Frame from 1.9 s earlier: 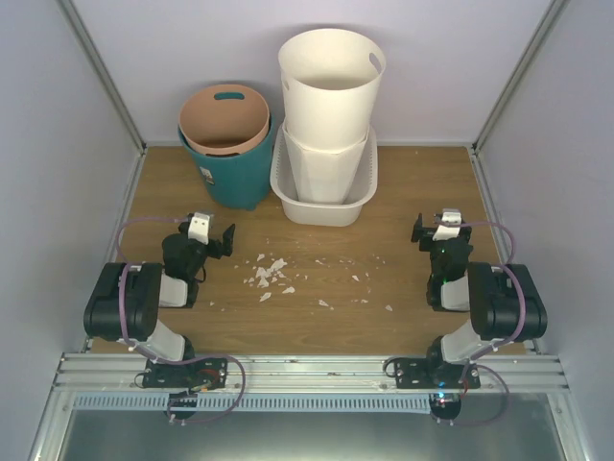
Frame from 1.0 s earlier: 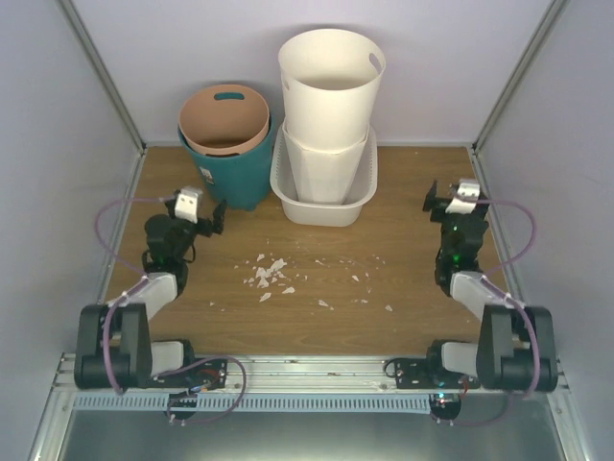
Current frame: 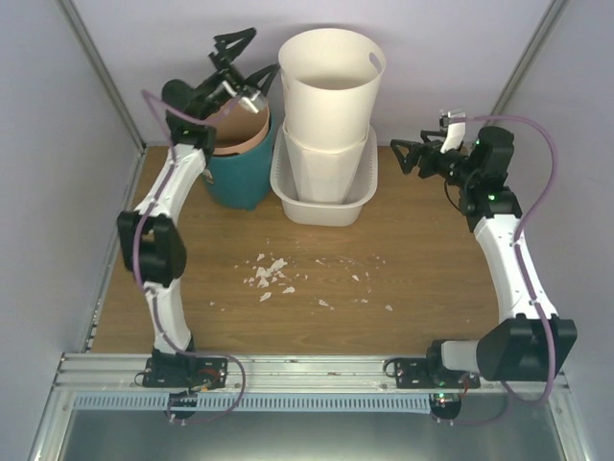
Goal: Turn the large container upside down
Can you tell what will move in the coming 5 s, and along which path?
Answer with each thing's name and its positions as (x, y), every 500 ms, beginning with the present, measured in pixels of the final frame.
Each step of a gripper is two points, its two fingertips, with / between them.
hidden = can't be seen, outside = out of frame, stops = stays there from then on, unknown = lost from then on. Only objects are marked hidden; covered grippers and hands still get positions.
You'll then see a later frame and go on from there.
large cream round bin with handles: (330, 104) (335, 102) (339, 101) (344, 96) (330, 90) (335, 96) (329, 98) (331, 92) (332, 82) (332, 77) (328, 71)
robot's left gripper: (254, 32)/(277, 66) (276, 41)/(288, 72) (286, 47)/(295, 72) (295, 41)/(312, 60) (282, 35)/(306, 51) (289, 44)/(314, 58) (281, 59)/(307, 67) (280, 56)/(307, 64) (270, 47)/(302, 50) (263, 43)/(298, 45) (247, 37)/(288, 34)
robot's right gripper: (392, 142)/(421, 134) (386, 151)/(412, 143) (385, 156)/(411, 148) (385, 157)/(411, 150) (386, 163)/(414, 158) (368, 131)/(393, 135) (353, 135)/(378, 141) (340, 149)/(365, 155) (334, 173)/(361, 179) (346, 166)/(375, 167) (376, 162)/(408, 167)

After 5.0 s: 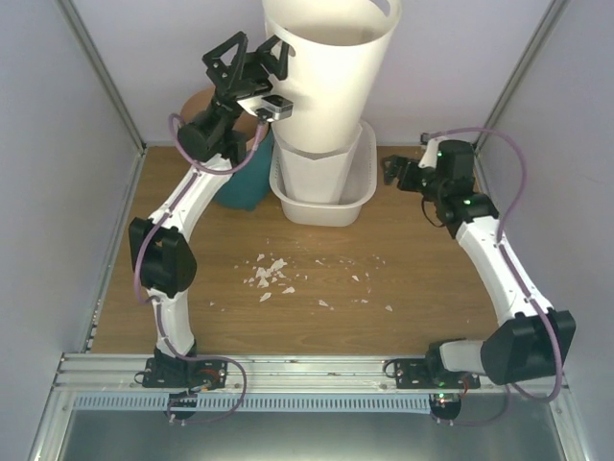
large cream round bin with handles: (328, 71) (327, 86) (332, 119) (327, 173) (327, 210) (329, 219) (327, 230) (328, 226) (330, 219) (333, 232) (318, 251)
robot's left gripper: (244, 37)/(286, 32) (226, 53)/(275, 47) (205, 106)/(269, 101) (200, 163)/(264, 161) (217, 182)/(272, 188) (225, 183)/(278, 192) (230, 186)/(280, 198) (232, 187)/(282, 198) (239, 200)/(285, 206) (278, 194)/(296, 210) (299, 212)/(301, 217)
robot's right gripper: (382, 161)/(415, 166) (428, 132)/(464, 139) (425, 116)/(460, 121) (427, 126)/(459, 128) (412, 163)/(438, 167) (390, 164)/(414, 167) (381, 161)/(403, 162) (368, 165)/(388, 163) (366, 162)/(385, 158) (364, 162)/(381, 155) (365, 163)/(386, 154)

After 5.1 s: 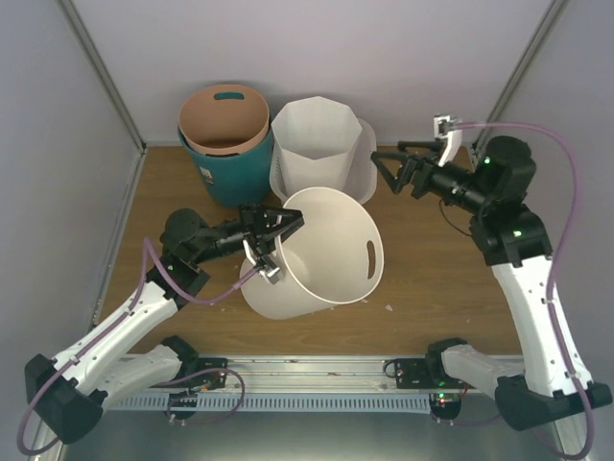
large cream round bin with handles: (315, 255) (341, 273) (395, 223) (429, 257) (448, 256) (442, 250) (438, 251) (434, 252) (429, 257) stops
robot's left gripper: (300, 214)/(301, 218) (323, 178)/(326, 187) (361, 165)/(365, 169) (384, 223)/(387, 224) (383, 250)/(388, 251) (377, 268)/(382, 267) (378, 271)/(385, 269) (366, 279)/(378, 275) (337, 277)/(366, 272) (328, 230)/(357, 235) (340, 130)/(373, 157)
robot's right gripper: (373, 155)/(399, 145) (447, 125)/(498, 125) (515, 118)/(579, 132) (551, 129)/outside (545, 140)/outside (529, 144)/(598, 160) (496, 157)/(558, 168) (461, 177)/(515, 182) (421, 193)/(467, 190) (388, 242)/(420, 231) (384, 246)/(414, 244)

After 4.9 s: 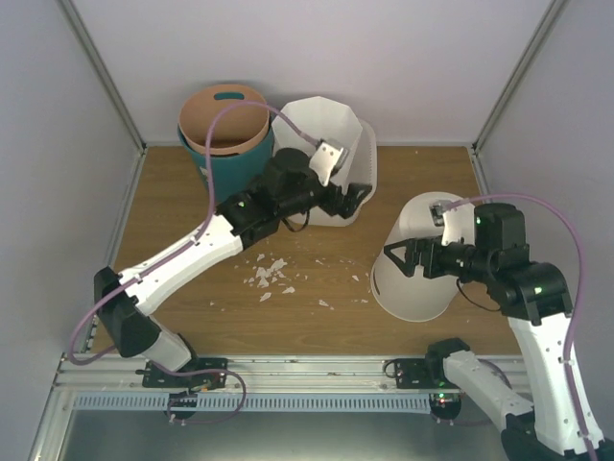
large cream round bin with handles: (428, 257) (428, 257) (418, 257) (413, 256) (413, 256) (414, 256) (457, 236) (474, 222) (475, 219) (474, 199) (476, 166)
robot's left gripper: (338, 166)/(369, 186) (346, 98)/(372, 138) (332, 106)/(356, 144) (299, 79)/(330, 119) (273, 68)/(305, 106) (271, 76)/(301, 114) (293, 102)/(307, 145) (307, 127)/(311, 170) (315, 150)/(315, 189) (317, 156)/(317, 191) (314, 161)/(313, 187)
robot's right gripper: (385, 250)/(415, 247) (388, 228)/(422, 231) (392, 186)/(430, 186) (348, 197)/(374, 181) (293, 316)/(321, 294) (344, 306)/(384, 307) (389, 254)/(429, 266) (395, 222)/(434, 230) (427, 247)/(467, 263) (440, 221)/(481, 229) (434, 179)/(471, 179)

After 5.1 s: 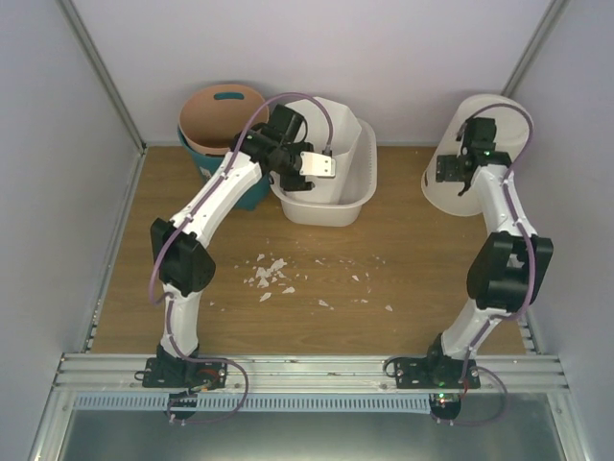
white faceted bin: (318, 149) (317, 149) (321, 153) (318, 141) (319, 152) (319, 150) (316, 137) (361, 90) (407, 128) (448, 189) (465, 212)
robot's left gripper: (314, 163)/(313, 187) (313, 167)/(311, 185) (318, 169)/(316, 188) (318, 151)/(317, 171) (317, 173)/(316, 192) (316, 157)/(315, 181) (314, 179)/(314, 179) (343, 127)/(343, 127) (361, 141)/(361, 141) (396, 171)/(396, 171) (404, 191)/(404, 191)
robot's right gripper: (444, 171)/(482, 171) (448, 151)/(487, 150) (440, 147)/(481, 145) (424, 159)/(462, 158) (418, 163)/(454, 163) (412, 169)/(447, 168) (411, 170)/(446, 169) (461, 134)/(506, 142) (545, 122)/(603, 149) (573, 101)/outside (568, 99)/outside

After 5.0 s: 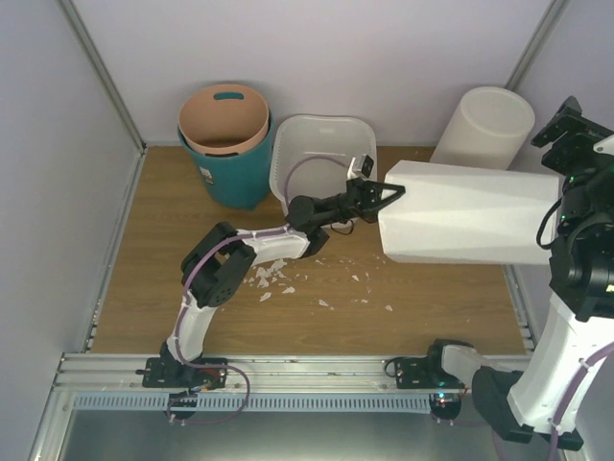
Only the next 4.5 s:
white faceted bin: (466, 213) (481, 252) (484, 272) (483, 273) (474, 276) (464, 276) (457, 272) (449, 267) (441, 263) (436, 269)
robot's left gripper: (404, 191)/(404, 191) (421, 223)/(421, 223) (434, 249)/(434, 249) (429, 246)/(429, 246) (412, 249)/(412, 248) (408, 247)/(408, 246) (401, 246)/(401, 243) (394, 243)/(393, 240) (384, 237)/(384, 234) (379, 242)/(378, 236)
robot's right gripper: (569, 99)/outside (554, 104)/outside (533, 119)/(592, 141) (520, 123)/(577, 141) (508, 122)/(564, 138) (498, 143)/(549, 161) (481, 190)/(522, 218) (472, 191)/(511, 217) (465, 188)/(503, 212) (460, 188)/(499, 211)

